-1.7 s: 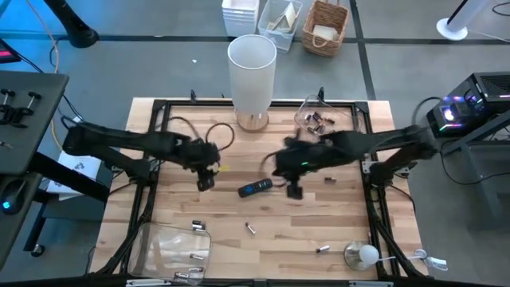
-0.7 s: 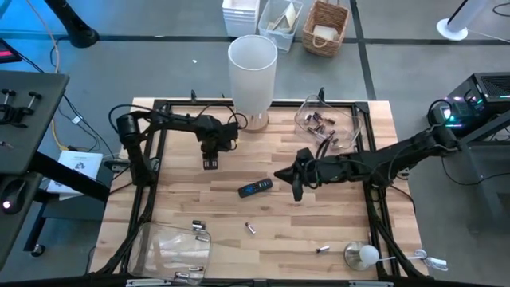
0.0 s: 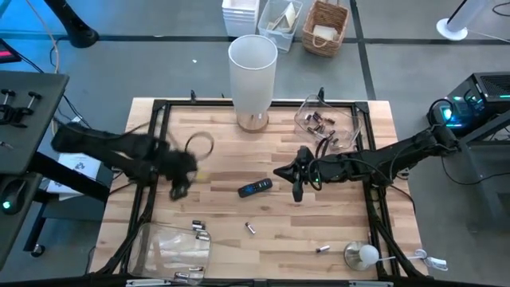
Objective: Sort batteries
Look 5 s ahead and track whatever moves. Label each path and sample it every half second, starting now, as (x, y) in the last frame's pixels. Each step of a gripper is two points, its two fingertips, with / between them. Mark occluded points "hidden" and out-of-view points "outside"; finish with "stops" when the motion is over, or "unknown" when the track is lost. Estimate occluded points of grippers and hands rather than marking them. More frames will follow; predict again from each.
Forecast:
silver battery: hidden (186, 253) (186, 254) (186, 254) (186, 254) (186, 254) (186, 254) hidden hidden hidden (190, 234)
silver battery: (250, 228) (250, 228) (250, 228) hidden hidden hidden hidden hidden hidden (191, 242) (191, 239)
robot's left gripper: (190, 182)/(190, 184) (174, 245)/(173, 247) (199, 223)/(196, 234) (250, 216)/(243, 225) (256, 224)/(250, 232) (240, 206)/(240, 207) (193, 241)/(192, 242) (185, 245)/(183, 251) (184, 240)/(182, 248) (208, 213)/(207, 221) (244, 199)/(242, 206)
robot's right gripper: (273, 172)/(273, 172) (275, 173)/(275, 173) (276, 178)/(276, 178) (282, 175)/(282, 175) (283, 174)/(283, 174) (284, 175)/(284, 175) (288, 191)/(288, 191) (313, 249)/(313, 249) (328, 259)/(328, 259) (318, 240)/(318, 240) (302, 233)/(302, 233)

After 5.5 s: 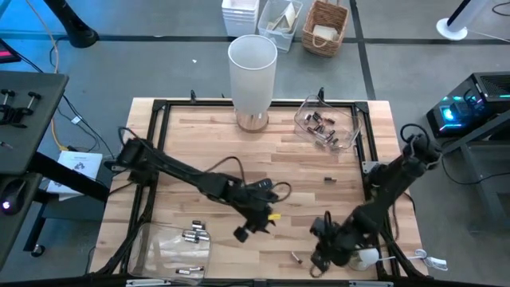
silver battery: (296, 257) (293, 260) (292, 258) hidden hidden hidden hidden (292, 187) hidden hidden hidden
robot's left gripper: (274, 225)/(269, 232) (276, 234)/(271, 240) (272, 234)/(267, 240) (274, 229)/(269, 235) (265, 221)/(261, 227) (277, 205)/(275, 211) (273, 195)/(273, 202) (281, 171)/(280, 178) (265, 175)/(264, 182) (229, 163)/(230, 169) (227, 161)/(228, 167)
robot's right gripper: (314, 252)/(314, 252) (304, 271)/(304, 271) (297, 263)/(297, 263) (279, 240)/(279, 240) (286, 233)/(286, 233) (294, 223)/(294, 223) (292, 222)/(292, 222) (294, 215)/(294, 215) (306, 193)/(306, 193) (313, 188)/(313, 188) (311, 187)/(320, 187)

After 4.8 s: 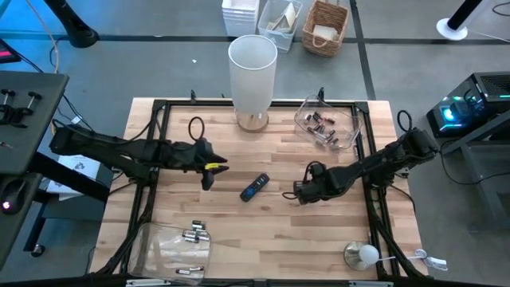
silver battery: (191, 239) (191, 239) (191, 239) (191, 239) (191, 239) (189, 245) (186, 252) (185, 254) (187, 251) (189, 247) (189, 244)
silver battery: hidden hidden hidden hidden hidden (174, 257) (172, 254) (170, 247) (169, 238) (168, 234) (168, 233)
robot's left gripper: (227, 161)/(229, 167) (226, 163)/(227, 169) (194, 130)/(194, 137) (194, 124)/(195, 130) (199, 126)/(199, 131) (198, 124)/(199, 130) (197, 124)/(198, 130) (200, 118)/(202, 125) (213, 117)/(216, 123) (216, 114)/(219, 120) (207, 108)/(211, 114)
robot's right gripper: (307, 189)/(314, 189) (311, 192)/(318, 191) (270, 194)/(271, 193) (213, 220)/(213, 218) (192, 249)/(192, 246) (209, 222)/(209, 213) (271, 191)/(273, 184) (326, 182)/(330, 177) (332, 183)/(335, 178) (330, 184)/(333, 179) (327, 188)/(327, 188)

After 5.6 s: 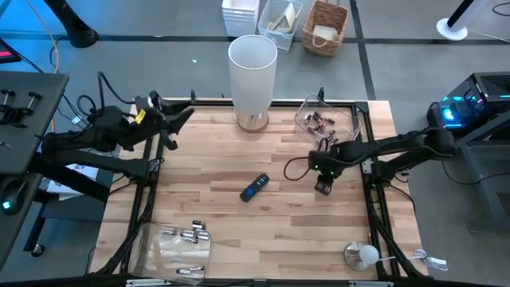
robot's left gripper: (191, 102)/(193, 108) (193, 105)/(195, 112) (191, 101)/(194, 107) (203, 113)/(207, 119) (211, 169)/(213, 174) (199, 206)/(197, 212) (204, 219)/(202, 225) (204, 217)/(202, 223) (206, 210)/(206, 212) (230, 177)/(230, 179) (297, 139)/(297, 141)
robot's right gripper: (321, 181)/(323, 176) (323, 184)/(325, 177) (308, 154)/(309, 152) (325, 120)/(331, 118) (313, 124)/(324, 120) (310, 127)/(321, 122) (310, 127)/(321, 122) (310, 127)/(321, 122) (310, 127)/(320, 122) (295, 120)/(303, 116) (301, 100)/(305, 97)

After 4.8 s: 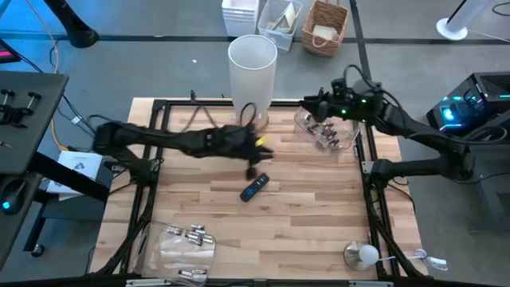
clear plastic container: (175, 253) (175, 253) (175, 253) (175, 253) (175, 253) (176, 252) (179, 249) (178, 240) stops
silver battery: (206, 237) (206, 237) (206, 237) (206, 237) (206, 237) (206, 240) (204, 248) (207, 243) stops
silver battery: (174, 231) (174, 231) (174, 231) (174, 231) (174, 231) (174, 232) (174, 235) (194, 222) (194, 222) (194, 222) hidden
silver and black battery: (198, 228) (198, 228) (198, 228) (198, 228) (198, 228) (198, 228) hidden hidden (261, 205) (280, 200) hidden
robot's left gripper: (272, 153)/(272, 154) (315, 119)/(315, 120) (309, 113)/(313, 125) (252, 165)/(251, 176) (206, 210)/(203, 220) (201, 218)/(198, 226) (206, 207)/(205, 209) (206, 199)/(206, 200) (207, 204)/(207, 205) (181, 246)/(181, 246) (187, 234)/(186, 243)
robot's right gripper: (298, 103)/(303, 99) (302, 95)/(306, 93) (302, 95)/(306, 92) (302, 97)/(306, 92) (298, 99)/(303, 94) (294, 101)/(299, 97) (294, 103)/(299, 99) (294, 103)/(299, 99) (294, 103)/(299, 99) (295, 157)/(301, 151) (308, 194)/(316, 185)

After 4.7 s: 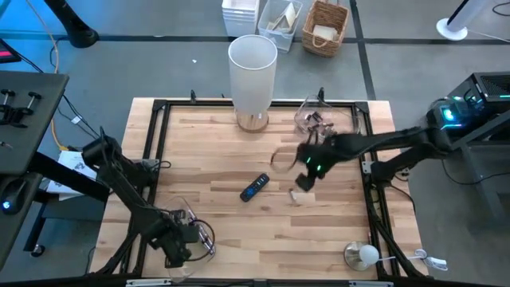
clear plastic container: (178, 240) (178, 240) (178, 240) (178, 240) (178, 240) (178, 240) (178, 240) (178, 240) (180, 239) (189, 232) (199, 225)
silver battery: (207, 243) (207, 243) (207, 243) (207, 243) (207, 243) hidden hidden hidden (206, 245) (214, 239) (222, 233)
silver battery: (194, 222) hidden (194, 222) (194, 222) (194, 222) (194, 222) (192, 224) (190, 226) (189, 228) (192, 231) (195, 233)
silver and black battery: (293, 196) hidden hidden hidden hidden hidden hidden hidden hidden hidden (199, 239)
robot's left gripper: (184, 239)/(184, 244) (187, 233)/(186, 242) (185, 229)/(184, 239) (196, 194)/(197, 203) (194, 151)/(196, 161) (195, 151)/(197, 161) (192, 178)/(191, 187) (178, 256)/(178, 256) (203, 260)/(203, 261) (231, 227)/(231, 227) (229, 208)/(229, 208)
robot's right gripper: (299, 184)/(306, 177) (314, 192)/(323, 185) (321, 186)/(323, 185) (280, 188)/(280, 186) (230, 208)/(230, 207) (189, 232)/(190, 230) (197, 239)/(199, 230) (239, 225)/(239, 225) (254, 242)/(254, 242) (273, 252)/(273, 252) (291, 251)/(291, 251)

